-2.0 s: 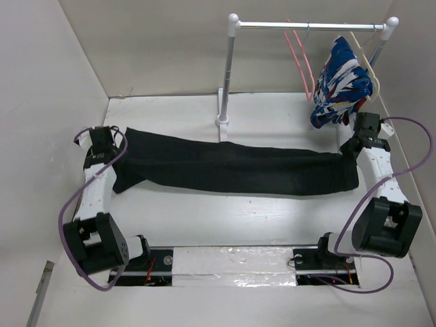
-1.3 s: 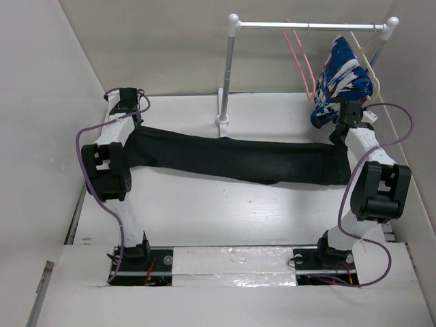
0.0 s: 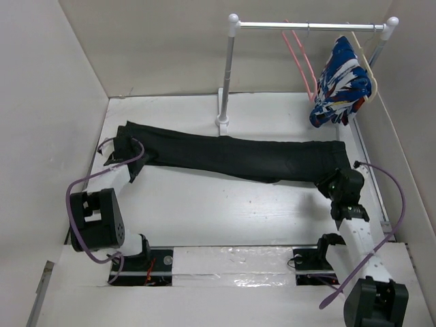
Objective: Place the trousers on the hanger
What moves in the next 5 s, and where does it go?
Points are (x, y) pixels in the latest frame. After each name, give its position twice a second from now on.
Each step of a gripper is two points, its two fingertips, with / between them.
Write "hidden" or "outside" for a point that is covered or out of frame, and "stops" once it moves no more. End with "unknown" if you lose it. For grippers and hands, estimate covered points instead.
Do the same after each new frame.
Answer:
black trousers: (236, 158) (236, 158) (236, 158) (236, 160) (235, 172) (233, 175) (223, 176) (198, 181) (203, 168) (234, 170) (220, 177)
robot's left gripper: (134, 172)/(142, 161) (135, 167)/(142, 156) (138, 160)/(138, 160) (132, 163)/(132, 163) (114, 182)/(122, 171) (167, 142)/(167, 142) (207, 174)/(207, 174) (203, 193)/(203, 193) (220, 198)/(220, 198) (252, 200)/(258, 200) (165, 146)/(171, 144)
robot's right gripper: (317, 176)/(321, 180) (314, 180)/(323, 192) (319, 173)/(322, 179) (326, 176)/(326, 177) (329, 182)/(339, 199) (336, 177)/(343, 195) (320, 172)/(322, 173) (273, 166)/(275, 166) (276, 135)/(278, 135) (263, 128)/(265, 127) (223, 130)/(225, 129)

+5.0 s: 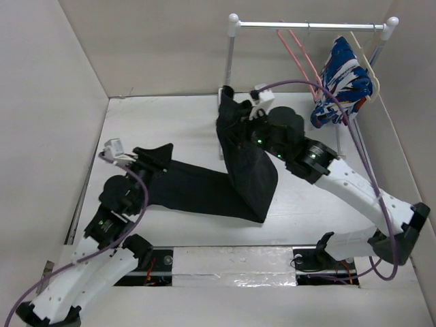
black trousers: (220, 177) (189, 179) (181, 184) (182, 186) (194, 187) (198, 188) (198, 186) stops
pink hanger: (300, 61) (300, 61) (300, 61) (300, 61) (300, 61) (300, 61) (300, 61) (300, 61) (300, 61) (299, 59) (293, 54)
robot's left gripper: (165, 146)/(171, 144) (133, 153)/(143, 148) (164, 164)/(175, 159) (201, 197)/(210, 195) (227, 204)/(236, 203) (228, 205)/(237, 203) (219, 196)/(228, 195) (218, 183)/(218, 183) (222, 187)/(224, 187) (221, 190)/(223, 190) (219, 190)/(228, 190)
robot's right gripper: (223, 130)/(224, 129) (134, 171)/(150, 160) (208, 178)/(210, 178) (243, 211)/(244, 211) (246, 193)/(262, 192) (264, 172)/(264, 172) (248, 150)/(265, 150) (283, 114)/(283, 114) (316, 64)/(341, 66) (310, 80)/(313, 80) (307, 77)/(308, 77)

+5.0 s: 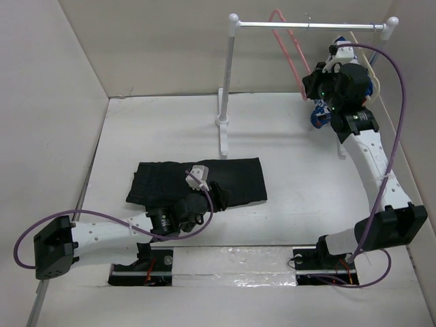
pink hanger: (293, 54) (294, 91) (274, 158) (269, 166) (271, 166) (273, 169) (265, 179) (262, 178) (262, 177) (261, 177) (258, 176)
robot's left gripper: (219, 190)/(228, 190) (233, 180)/(243, 181) (260, 171)/(270, 172) (275, 170)/(285, 171) (280, 173)/(282, 173) (267, 184)/(267, 184) (265, 197)/(265, 197) (261, 190)/(261, 190) (261, 190)/(261, 190) (259, 189)/(259, 189) (255, 190)/(255, 189)
robot's right gripper: (307, 77)/(308, 77) (306, 117)/(307, 117) (284, 177)/(285, 177) (280, 184)/(281, 184) (279, 186)/(280, 186) (273, 184)/(290, 184) (278, 183)/(278, 183) (268, 174)/(268, 174) (259, 172)/(265, 172) (260, 171)/(260, 171) (270, 158)/(270, 158)

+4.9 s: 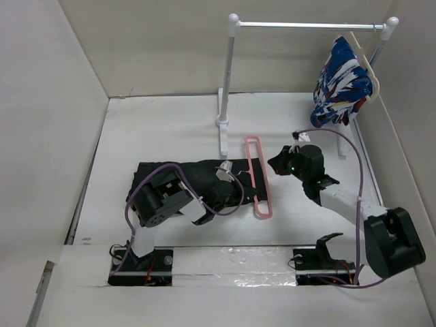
black trousers: (198, 184) (198, 184) (198, 184) (201, 181) (207, 177) (211, 174) (220, 172) (231, 170) (235, 172) (237, 173) (236, 180)
pink hanger: (258, 176) (259, 176) (260, 177) (259, 175) (258, 173) (258, 171) (254, 171) (250, 171) (234, 177) (229, 177) (231, 180)
robot's left gripper: (255, 189)/(256, 189) (256, 189)/(256, 189) (258, 188)/(258, 188) (257, 187)/(257, 187) (255, 187)/(255, 187) (255, 186)/(255, 186) (266, 180)/(267, 180) (246, 186)/(246, 186) (226, 188)/(227, 188) (226, 187)/(226, 187) (229, 182)/(229, 182)
robot's right gripper: (268, 160)/(268, 160) (259, 170)/(265, 170) (256, 169)/(263, 169) (255, 168)/(256, 168) (268, 163)/(268, 163) (272, 161)/(272, 161) (269, 152)/(269, 152) (291, 151)/(291, 151) (301, 158)/(301, 158) (301, 160)/(302, 160) (261, 157)/(265, 156)

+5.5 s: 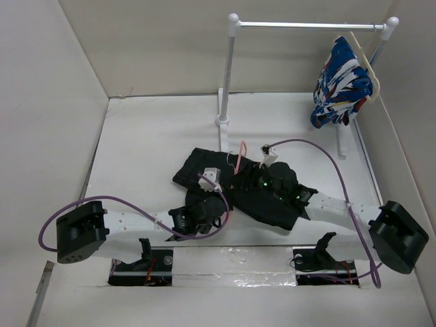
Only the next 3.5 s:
black trousers: (235, 187) (232, 174) (243, 153) (275, 95) (270, 89) (287, 74) (284, 83) (281, 92)
pink hanger: (233, 183) (232, 174) (248, 147) (277, 83) (277, 71) (288, 51) (286, 57) (284, 62)
robot's left gripper: (231, 188)/(232, 188) (232, 189)/(232, 189) (216, 173)/(221, 174) (198, 175)/(203, 175) (191, 177)/(196, 176) (198, 178)/(203, 178) (202, 179)/(209, 179) (204, 177)/(215, 177)
robot's right gripper: (228, 178)/(237, 178) (227, 177)/(228, 178) (242, 148)/(243, 149) (270, 83)/(271, 85) (272, 67)/(273, 69) (283, 46)/(283, 48) (283, 48)/(284, 62) (296, 74)/(305, 82)

